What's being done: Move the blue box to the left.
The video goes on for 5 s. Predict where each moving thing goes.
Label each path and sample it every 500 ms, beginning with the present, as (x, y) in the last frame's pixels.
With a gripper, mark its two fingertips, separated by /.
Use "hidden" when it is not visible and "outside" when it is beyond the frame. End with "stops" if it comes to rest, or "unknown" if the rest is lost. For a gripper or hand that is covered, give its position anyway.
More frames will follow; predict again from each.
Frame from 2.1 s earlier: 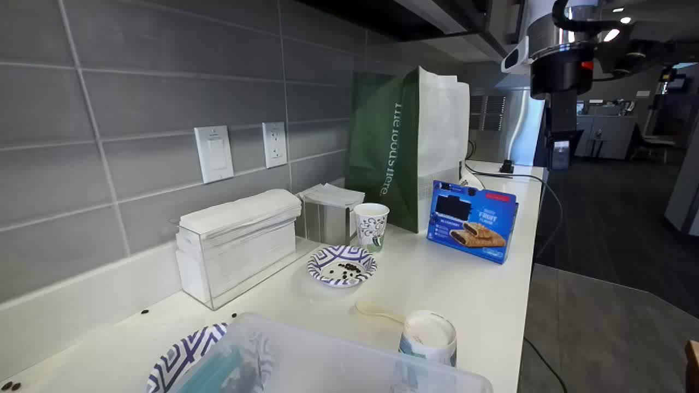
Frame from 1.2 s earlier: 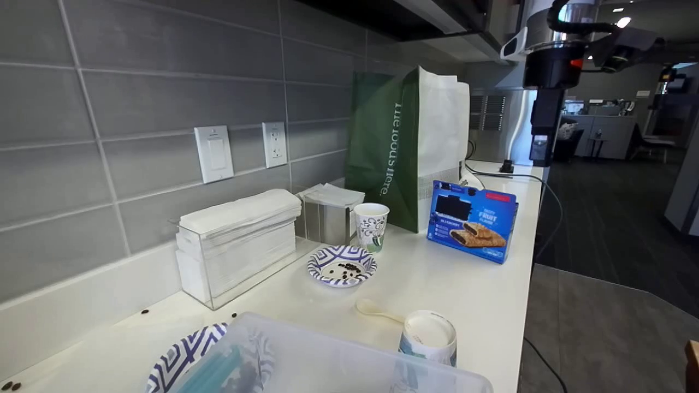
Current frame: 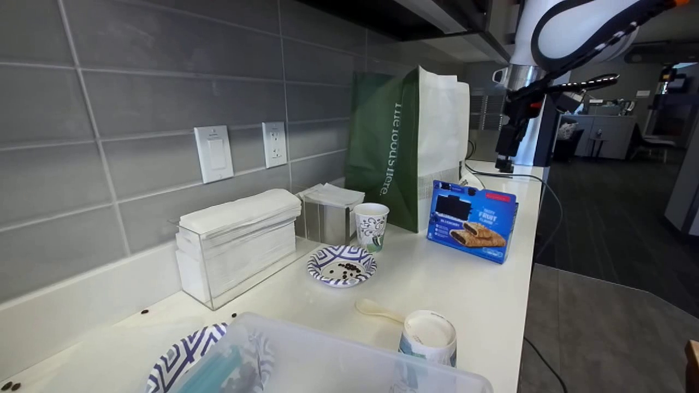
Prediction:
gripper: (510, 156)/(501, 169) (500, 173)/(488, 185) (494, 185)/(481, 194) (488, 189)/(475, 195) (487, 196)/(477, 200) (485, 196)/(478, 199) (480, 196)/(480, 196) (478, 195)/(478, 195) (476, 195)/(476, 195) (472, 202)/(472, 202) (476, 221)/(475, 221)

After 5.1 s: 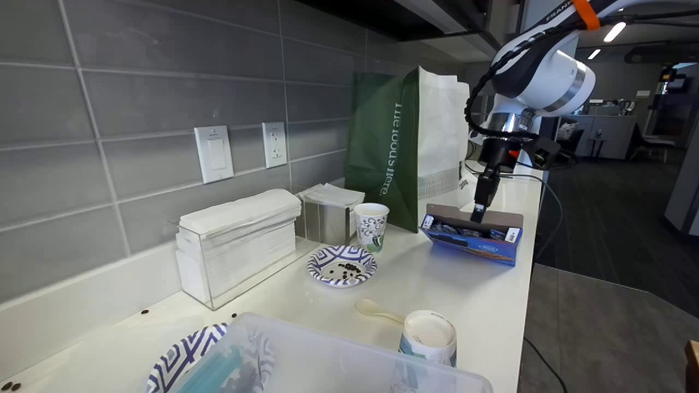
blue snack bar box: (473, 234) (485, 241) (490, 239) (489, 229) (487, 222) (487, 221) (473, 219) (462, 220) (470, 222) (477, 223) (478, 223)
gripper: (477, 224)/(477, 224) (491, 236)/(491, 236) (494, 234)/(494, 234) (495, 210)/(495, 210) (492, 196)/(492, 196) (494, 197)/(494, 197) (477, 194)/(477, 194) (468, 196)/(467, 196) (478, 200)/(478, 200) (487, 199)/(485, 199) (494, 190)/(484, 192)

